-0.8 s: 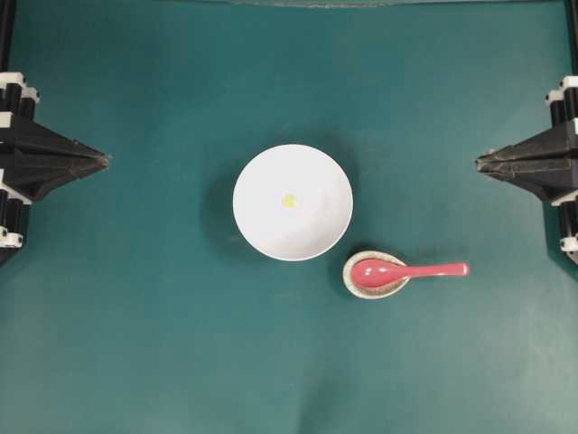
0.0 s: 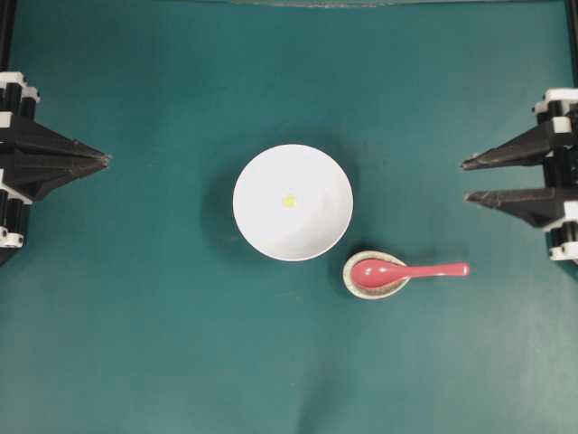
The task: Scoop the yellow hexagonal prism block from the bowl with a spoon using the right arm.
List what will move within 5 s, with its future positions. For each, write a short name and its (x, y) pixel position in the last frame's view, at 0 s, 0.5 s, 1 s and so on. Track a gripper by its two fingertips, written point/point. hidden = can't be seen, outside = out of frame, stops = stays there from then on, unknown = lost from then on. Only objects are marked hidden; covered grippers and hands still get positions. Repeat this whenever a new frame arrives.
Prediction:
red spoon: (405, 272) (405, 272) (405, 272) (405, 272) (405, 272) (405, 272) (403, 273) (403, 275) (396, 257) (380, 221) (349, 197)
robot's right gripper: (477, 214)/(470, 151) (450, 251)/(440, 190) (432, 289)/(423, 234) (426, 296)/(420, 245) (426, 295)/(421, 244) (426, 295)/(420, 245) (424, 285)/(421, 254) (424, 289)/(420, 258) (425, 282)/(421, 249) (400, 233)/(399, 199) (367, 205)/(370, 174)

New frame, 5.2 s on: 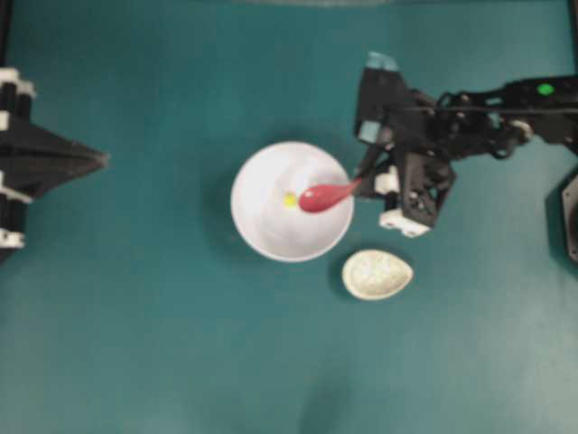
red spoon: (336, 193) (334, 196) (320, 195) (305, 192) (296, 192) (290, 193) (285, 194) (285, 190) (294, 178) (309, 158) (323, 148)
yellow hexagonal prism block: (289, 201) (289, 201) (280, 201) (265, 202) (255, 201) (251, 199) (247, 197) (250, 195) (255, 181) (268, 159) (281, 148)
robot's right gripper: (357, 204)/(360, 173) (349, 205)/(351, 175) (333, 202)/(336, 173) (316, 201)/(319, 171) (310, 201)/(314, 171) (305, 207)/(308, 177) (299, 203)/(303, 173) (299, 200)/(303, 170) (307, 192)/(311, 160) (334, 170)/(339, 135) (353, 164)/(357, 127)

